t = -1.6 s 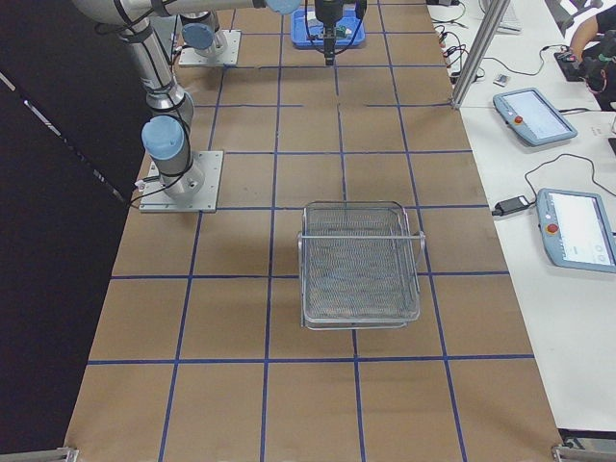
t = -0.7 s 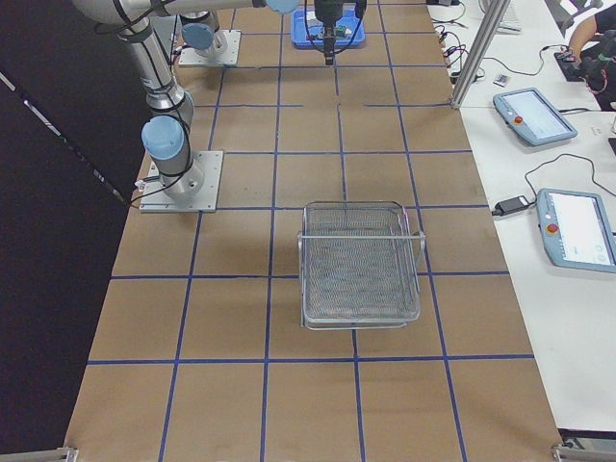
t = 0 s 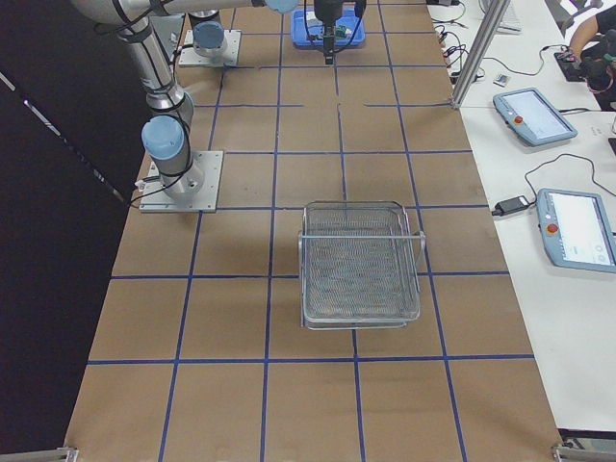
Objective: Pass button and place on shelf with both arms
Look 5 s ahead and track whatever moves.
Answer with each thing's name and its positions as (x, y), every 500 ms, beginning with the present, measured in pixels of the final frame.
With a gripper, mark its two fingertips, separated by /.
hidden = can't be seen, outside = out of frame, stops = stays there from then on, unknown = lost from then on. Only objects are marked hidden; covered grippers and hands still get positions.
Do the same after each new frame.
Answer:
robot's left gripper: outside/(320, 3) (316, 14)/(315, 25) (315, 22)/(314, 32) (314, 25)/(314, 35) (311, 27)/(311, 37) (310, 31)/(310, 38) (314, 30)/(314, 33) (316, 23)/(316, 27) (316, 24)/(315, 27) (308, 34)/(305, 37) (311, 31)/(305, 34)

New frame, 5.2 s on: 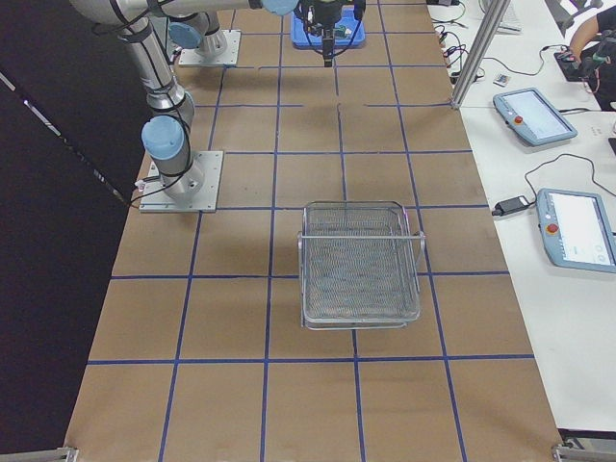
robot's right gripper: (330, 46)/(329, 66) (333, 58)/(330, 81) (325, 44)/(318, 71) (328, 26)/(320, 54) (330, 29)/(319, 56) (329, 25)/(320, 53) (323, 25)/(319, 53) (319, 24)/(316, 53) (317, 23)/(316, 50) (314, 26)/(312, 46) (313, 27)/(312, 41)

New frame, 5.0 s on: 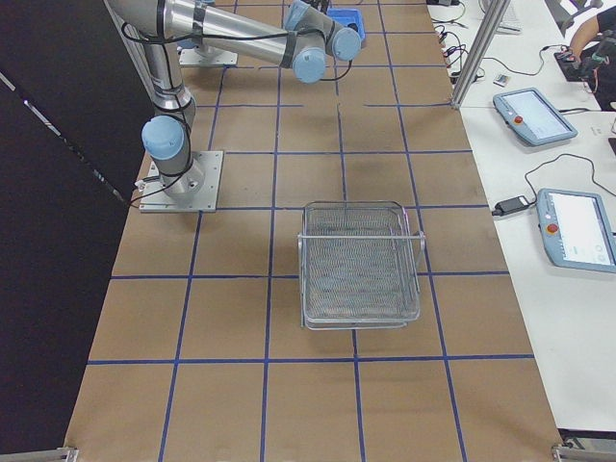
red push button with black body: hidden hidden hidden hidden hidden hidden hidden (369, 202) (354, 219) stops
robot's left gripper: (316, 35)/(308, 36) (317, 34)/(309, 36) (321, 32)/(307, 35) (326, 25)/(303, 31) (327, 14)/(305, 20) (322, 2)/(304, 8) outside/(308, 4) outside outside outside outside
robot's right gripper: (313, 27)/(312, 41) (313, 26)/(313, 37) (313, 24)/(313, 34) (317, 27)/(317, 37) (335, 67)/(334, 77) (349, 137)/(350, 146) (371, 173)/(372, 181) (360, 196)/(360, 206) (350, 209)/(349, 219) (347, 213)/(346, 226) (344, 176)/(343, 203)

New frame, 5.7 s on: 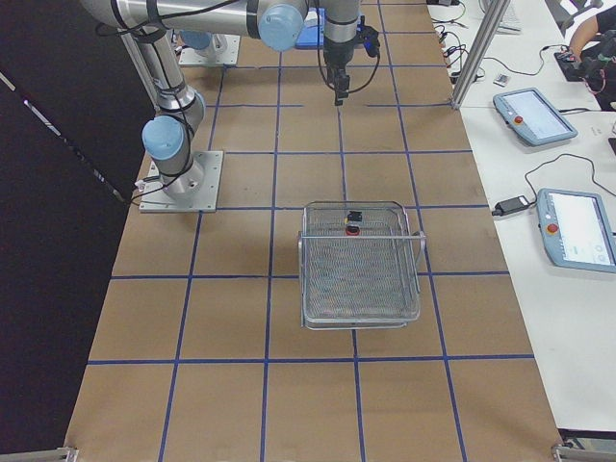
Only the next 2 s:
robot's right gripper: (331, 84)/(338, 105) (322, 56)/(328, 76) (313, 51)/(314, 71) stops

